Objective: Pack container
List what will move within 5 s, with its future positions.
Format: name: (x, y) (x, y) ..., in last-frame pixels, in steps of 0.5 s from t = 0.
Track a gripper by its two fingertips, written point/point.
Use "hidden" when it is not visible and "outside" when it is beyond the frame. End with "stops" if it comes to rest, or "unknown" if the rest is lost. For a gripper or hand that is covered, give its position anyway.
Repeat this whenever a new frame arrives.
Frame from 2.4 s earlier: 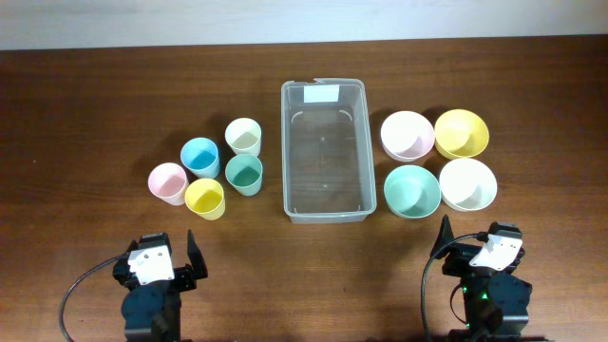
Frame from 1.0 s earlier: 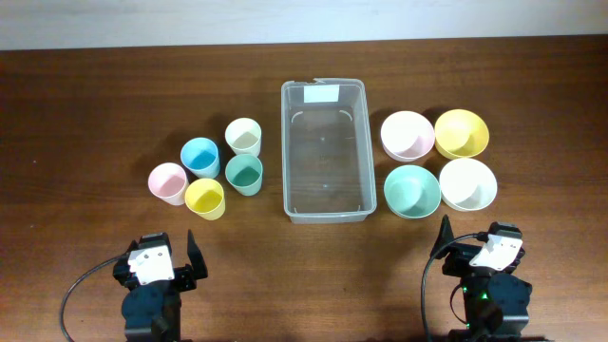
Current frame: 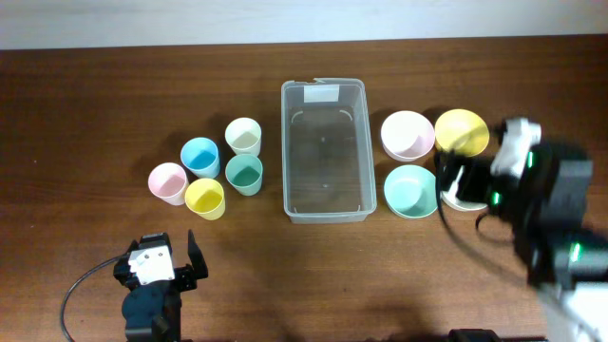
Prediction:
white bowl: (467, 184) (467, 184) (467, 184) (465, 181) (455, 167) (444, 152) (363, 113) (317, 110) (321, 123) stops
green bowl: (411, 191) (411, 191) (411, 191) (410, 191) (405, 193) (399, 194) stops
robot's right gripper: (436, 157)/(486, 163) (474, 152)/(515, 175) (470, 181)/(498, 201) (473, 199)/(491, 217) (480, 204)/(480, 204) (478, 174)/(478, 174) (368, 89)/(368, 89) (336, 115)/(337, 115) (351, 103)/(375, 107) (481, 96)/(508, 112) (465, 140)/(480, 152)

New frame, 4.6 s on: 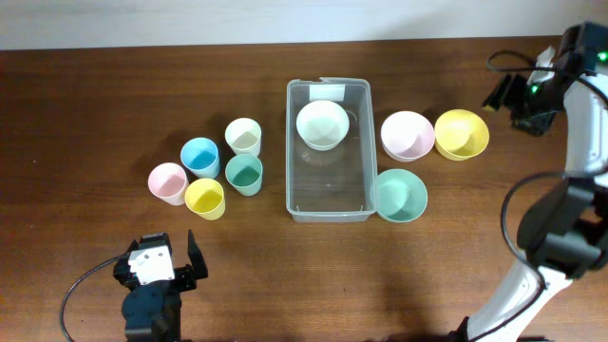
yellow bowl: (462, 134) (465, 131) (469, 119) (422, 99) (340, 97) (318, 114) (324, 118) stops
pink bowl: (408, 136) (408, 136) (408, 136) (408, 136) (408, 136) (408, 136) (408, 136) (401, 130) (384, 115) (367, 100) (346, 102)
robot's right gripper: (482, 107)/(508, 123) (467, 142)/(476, 149) (484, 145)/(484, 145) (464, 93)/(464, 93) (343, 106)/(343, 106) (343, 112)/(359, 113) (435, 98)/(454, 106) (426, 135)/(441, 142) (422, 143)/(422, 143) (422, 89)/(422, 89) (344, 108)/(347, 108)

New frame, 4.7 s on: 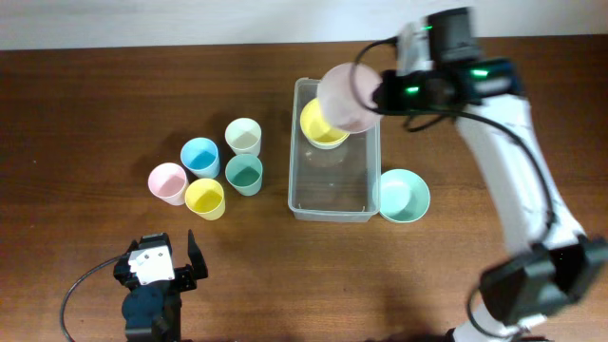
pink bowl: (351, 98) (341, 106) (331, 114) (326, 118) stops
green bowl: (403, 196) (403, 196) (403, 196) (399, 178) (389, 141) (380, 103) (337, 105) (325, 113) stops
robot's left gripper: (138, 243)/(189, 233) (138, 243)/(189, 233) (138, 243)/(189, 233) (138, 243)/(189, 233) (138, 243)/(189, 233) (138, 243)/(189, 233) (138, 243)/(189, 233) (138, 243)/(189, 233) (137, 242)/(189, 232) (153, 237)/(204, 233) (160, 235)/(210, 234)
robot's right gripper: (366, 100)/(366, 100) (341, 115)/(356, 116) (416, 123)/(445, 129) (422, 200)/(438, 205) (423, 200)/(423, 200) (410, 104)/(410, 104) (349, 97)/(350, 97) (358, 92)/(376, 97) (381, 70)/(398, 72) (305, 88)/(308, 87) (299, 95)/(303, 94)

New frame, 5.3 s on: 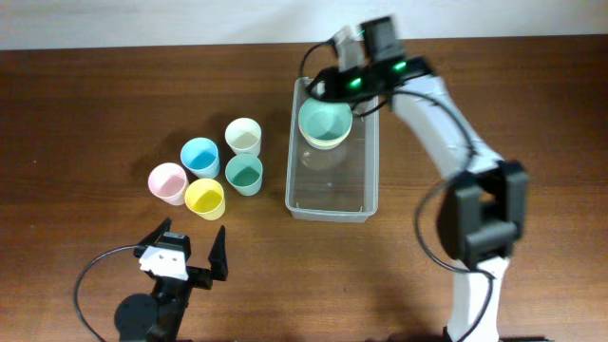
pink cup: (168, 183) (168, 183) (168, 183) (168, 183) (168, 183) (167, 187) (163, 184) (221, 137) (336, 153) (346, 165) (353, 158)
robot's left gripper: (169, 219)/(221, 226) (156, 181)/(210, 186) (172, 158)/(218, 155) (172, 180)/(215, 171) (122, 208)/(164, 184) (147, 206)/(159, 198) (149, 197)/(149, 197) (204, 135)/(205, 135) (328, 147)/(329, 148) (333, 154)/(334, 155) (327, 141)/(337, 147)
robot's right gripper: (316, 85)/(330, 86) (504, 54)/(529, 71) (555, 78)/(592, 116) stops

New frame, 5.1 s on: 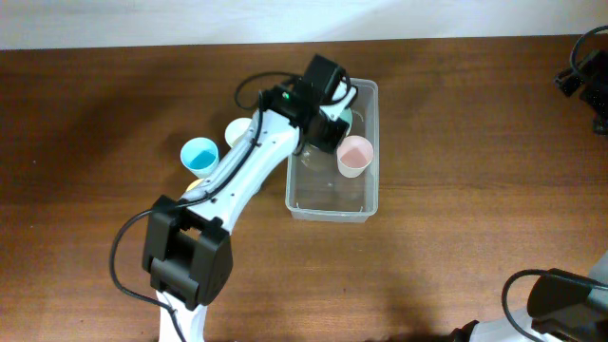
blue cup: (200, 157) (200, 157) (200, 157) (197, 158) (195, 145) (243, 115) (308, 148) (314, 160) (310, 157) stops
robot's left gripper: (323, 129)/(336, 136) (208, 123)/(240, 124) (172, 151)/(195, 145) (188, 158)/(188, 157) (171, 154)/(171, 154) (232, 108)/(232, 108) (298, 152)/(298, 152) (302, 156)/(305, 156) (272, 111)/(303, 117) (193, 110)/(223, 107) (230, 141)/(237, 140)

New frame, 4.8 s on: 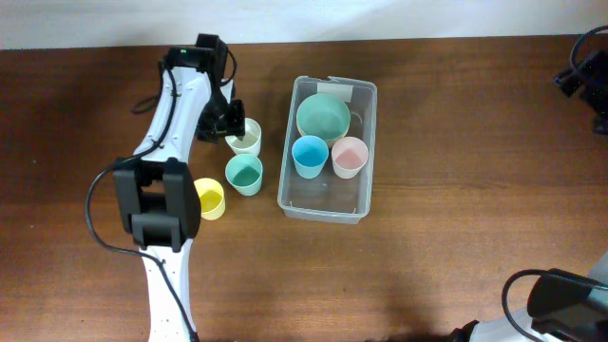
cream cup: (243, 137) (245, 133) (264, 101) (331, 162) (347, 184) (352, 191) stops
green cup: (244, 174) (244, 174) (244, 174) (244, 174) (244, 174) (244, 174) (244, 174) (244, 174) (244, 174) (240, 173) (236, 156)
robot's left gripper: (220, 140)/(242, 138) (231, 135)/(232, 135) (249, 105)/(250, 105) (327, 158)/(328, 158) (330, 172)/(331, 173) (336, 182)/(340, 185) (321, 169)/(339, 179) (236, 114)/(272, 123) (190, 152)/(222, 153) (212, 174)/(237, 177) (224, 166)/(225, 166)

